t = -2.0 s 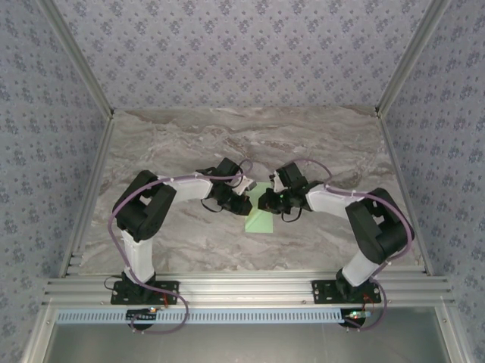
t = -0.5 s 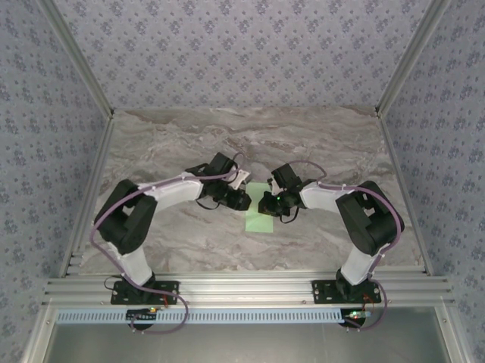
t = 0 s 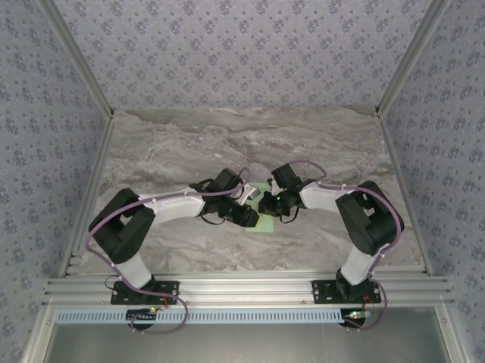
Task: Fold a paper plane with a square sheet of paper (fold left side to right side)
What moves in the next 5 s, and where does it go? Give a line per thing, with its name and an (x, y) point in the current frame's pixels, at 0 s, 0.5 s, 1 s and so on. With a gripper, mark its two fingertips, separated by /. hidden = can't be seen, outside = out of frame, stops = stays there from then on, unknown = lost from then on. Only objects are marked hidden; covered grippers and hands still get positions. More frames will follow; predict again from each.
robot's left gripper: (254, 222)/(257, 223) (251, 227)/(254, 228) (249, 229)/(251, 229) (242, 233)/(244, 233) (247, 227)/(250, 228) stops
robot's right gripper: (259, 212)/(261, 212) (259, 212)/(261, 213) (259, 212)/(261, 213) (259, 212)/(261, 213) (259, 212)/(261, 213) (259, 217)/(259, 217) (252, 222)/(253, 222) (257, 220)/(257, 220) (263, 215)/(263, 216) (272, 208)/(272, 208) (275, 206)/(275, 206)

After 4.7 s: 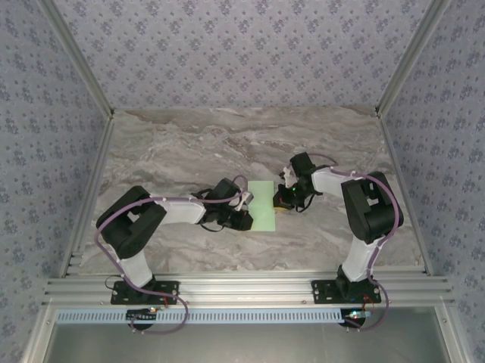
robot's left gripper: (249, 226)/(251, 226) (255, 215)/(259, 216) (256, 224)/(259, 225) (251, 228)/(254, 229) (239, 215)/(248, 216) (251, 205)/(259, 205) (250, 203)/(251, 204) (246, 205)/(250, 205) (253, 203)/(258, 203) (253, 203)/(253, 203) (250, 202)/(251, 202)
robot's right gripper: (274, 207)/(275, 207) (276, 205)/(276, 205) (276, 205)/(276, 205) (276, 205)/(276, 205) (278, 193)/(288, 195) (279, 199)/(294, 203) (269, 203)/(282, 207) (262, 202)/(274, 207) (265, 199)/(278, 203) (265, 200)/(278, 205) (261, 204)/(267, 206)

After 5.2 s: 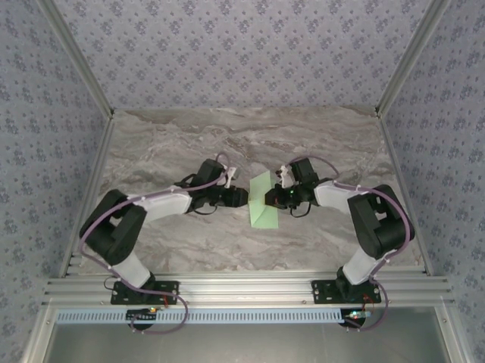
light green paper: (263, 202) (265, 161) (242, 144) (246, 146) hidden hidden hidden (242, 209) stops
robot's left gripper: (241, 198)/(248, 199) (220, 168)/(233, 166) (237, 162)/(241, 161) (238, 163)/(238, 163) (234, 195)/(234, 195) (230, 211)/(230, 211) (243, 217)/(247, 220) (249, 207)/(265, 214) (213, 210)/(229, 205) (218, 208)/(231, 202) (223, 211)/(234, 206)
robot's right gripper: (263, 202)/(264, 203) (268, 164)/(268, 164) (247, 152)/(248, 152) (250, 153)/(254, 154) (309, 170)/(336, 176) (325, 177)/(354, 184) (328, 180)/(357, 187) (312, 185)/(338, 193) (258, 197)/(271, 199) (240, 190)/(250, 190) (245, 192)/(252, 193)

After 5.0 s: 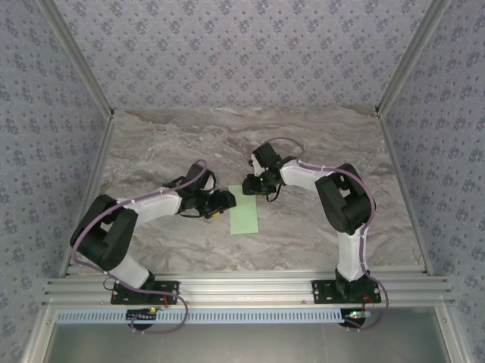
robot's left gripper: (223, 212)/(234, 206) (228, 214)/(238, 210) (228, 214)/(239, 210) (230, 214)/(237, 212) (232, 212)/(236, 211) (233, 211)/(233, 211) (234, 210)/(234, 210) (234, 211)/(234, 211) (235, 211)/(235, 211) (222, 208)/(229, 204) (240, 195)/(243, 194)
robot's right gripper: (245, 193)/(252, 193) (245, 193)/(252, 193) (245, 193)/(252, 193) (245, 193)/(252, 193) (245, 193)/(252, 193) (245, 194)/(256, 194) (249, 223)/(266, 211) (235, 243)/(249, 225) (238, 228)/(238, 227) stops

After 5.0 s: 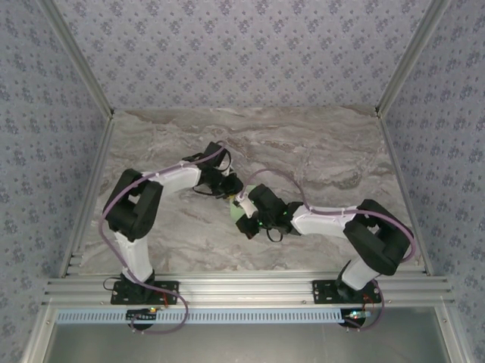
robot's left gripper: (239, 195)/(242, 194) (245, 201)/(246, 201) (246, 201)/(247, 201) (246, 201)/(247, 201) (246, 201)/(247, 201) (246, 201)/(247, 201) (246, 201)/(247, 201) (243, 191)/(246, 190) (240, 204)/(241, 204) (246, 210)/(247, 209) (242, 216)/(242, 216)
robot's right gripper: (237, 225)/(238, 225) (243, 221)/(243, 221) (249, 215)/(249, 215) (252, 213)/(252, 213) stops

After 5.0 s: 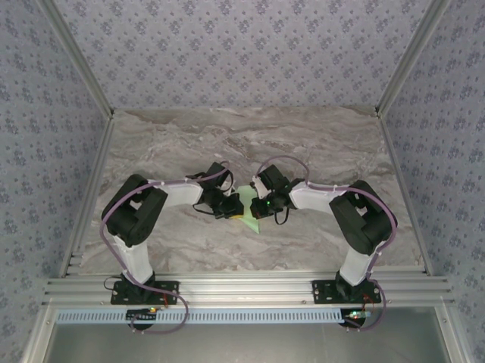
robot's right gripper: (253, 214)/(253, 214) (254, 204)/(261, 203) (249, 226)/(254, 226) (251, 230)/(256, 229) (256, 231)/(257, 231) (251, 223)/(252, 223) (250, 230)/(251, 230) (256, 233)/(257, 233) (262, 234)/(263, 234) (257, 230)/(258, 230) (258, 230)/(258, 230)

